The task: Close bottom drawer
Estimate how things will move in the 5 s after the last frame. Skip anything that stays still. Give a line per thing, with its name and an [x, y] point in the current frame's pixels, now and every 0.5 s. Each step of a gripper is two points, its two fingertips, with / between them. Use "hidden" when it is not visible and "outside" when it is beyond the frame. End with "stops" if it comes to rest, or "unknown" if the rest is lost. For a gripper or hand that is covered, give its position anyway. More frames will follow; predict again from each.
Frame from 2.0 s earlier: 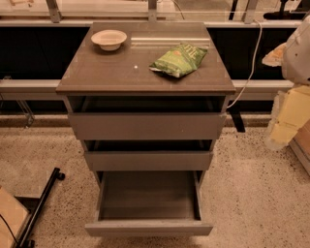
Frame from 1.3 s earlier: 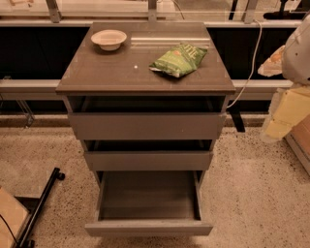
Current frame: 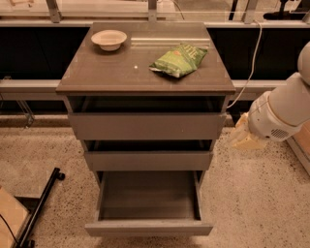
robot gripper with yellow fingers: [228, 140]/[231, 146] [219, 158]/[223, 164] [213, 178]/[217, 184] [209, 180]/[212, 185] [198, 185]/[200, 190] [190, 189]/[192, 193] [187, 197]/[189, 201] [185, 205]/[188, 209] [185, 212]/[188, 217] [187, 219]/[189, 223] [188, 225]/[191, 230]

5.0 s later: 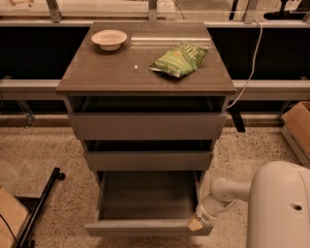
grey bottom drawer: [149, 202] [149, 201] [149, 200] [149, 197] [149, 190] [149, 188] [149, 184] [149, 181] stops
robot gripper with yellow fingers: [188, 225]/[191, 230] [188, 228]/[191, 233] [189, 231]/[192, 236] [189, 232]/[192, 236] [187, 228]/[190, 232] [183, 220]/[186, 224] [182, 215]/[185, 218] [180, 213]/[183, 217] [178, 207]/[181, 211] [178, 202]/[180, 206] [177, 198]/[179, 201]

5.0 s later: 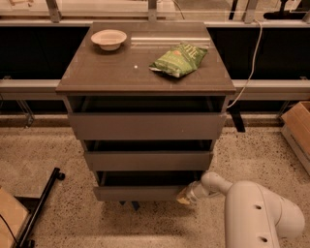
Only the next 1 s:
robot gripper with yellow fingers: [177, 198]/[179, 201] [178, 195]/[178, 205] [185, 186]/[174, 216]

